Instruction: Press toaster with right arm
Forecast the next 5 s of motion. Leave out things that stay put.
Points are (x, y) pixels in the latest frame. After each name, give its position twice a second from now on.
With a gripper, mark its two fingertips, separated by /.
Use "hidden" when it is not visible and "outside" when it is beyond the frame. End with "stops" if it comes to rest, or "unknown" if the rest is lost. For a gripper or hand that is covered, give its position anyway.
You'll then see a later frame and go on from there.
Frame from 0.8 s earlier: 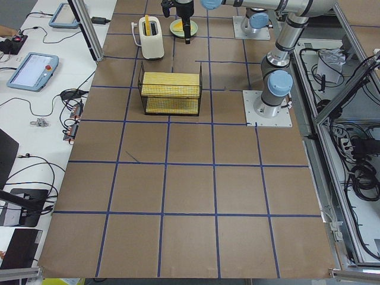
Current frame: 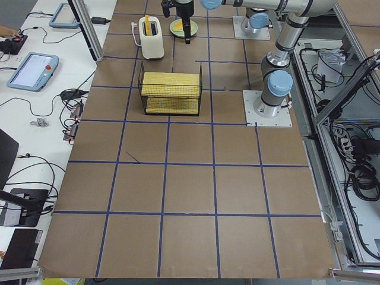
left gripper: outside outside outside outside outside outside outside (146, 14)/(148, 14) (147, 17)/(148, 17) (147, 20)/(149, 20) (147, 23)/(149, 23)

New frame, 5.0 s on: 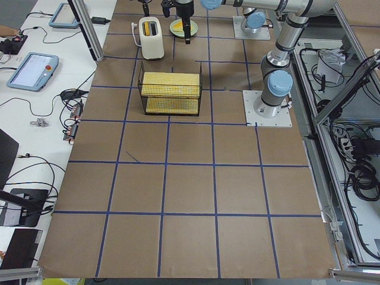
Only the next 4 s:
left gripper: (147, 23)/(149, 23) (146, 17)/(148, 17) (145, 11)/(147, 11) outside outside outside outside outside outside

